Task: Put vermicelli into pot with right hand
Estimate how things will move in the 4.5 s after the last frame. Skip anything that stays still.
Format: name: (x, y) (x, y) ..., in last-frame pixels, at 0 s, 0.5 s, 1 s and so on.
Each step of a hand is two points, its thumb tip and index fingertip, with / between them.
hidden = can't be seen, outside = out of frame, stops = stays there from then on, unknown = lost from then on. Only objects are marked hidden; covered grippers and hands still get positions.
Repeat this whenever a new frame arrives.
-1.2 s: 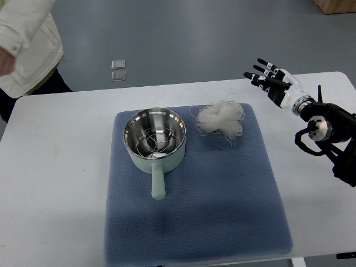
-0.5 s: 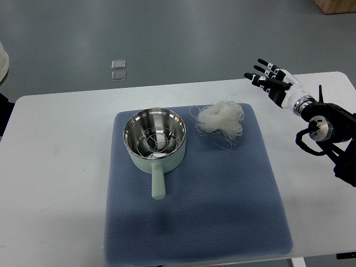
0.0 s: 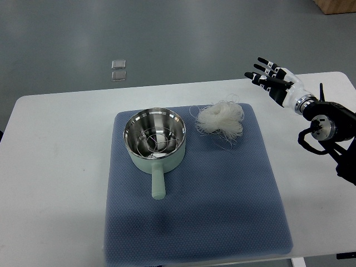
white vermicelli bundle: (220, 119) (220, 119) (220, 119) (220, 119) (220, 119) (222, 120) (214, 84) (160, 73) (150, 122) (150, 136)
right robot hand: (245, 74)/(258, 58) (244, 73)/(256, 57) (230, 89)/(228, 66) (214, 110)/(195, 78) (226, 130)/(201, 103) (227, 130)/(213, 104) (213, 84)/(206, 61) (162, 71)/(153, 41) (153, 111)/(131, 78) (185, 92)/(173, 54)

